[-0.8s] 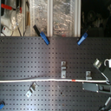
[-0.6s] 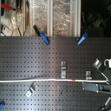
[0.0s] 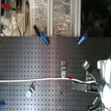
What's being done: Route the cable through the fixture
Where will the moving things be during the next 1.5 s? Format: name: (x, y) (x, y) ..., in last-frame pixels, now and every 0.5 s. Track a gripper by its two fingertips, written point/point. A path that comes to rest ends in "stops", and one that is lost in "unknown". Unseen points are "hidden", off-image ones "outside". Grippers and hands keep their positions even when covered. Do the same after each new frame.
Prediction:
white cable with red mark: (52, 79) (48, 79) (45, 79) (43, 79)
robot's right gripper: (96, 49)/(96, 48) (87, 50)/(87, 49) (83, 51)/(83, 50) (78, 51)/(78, 50)

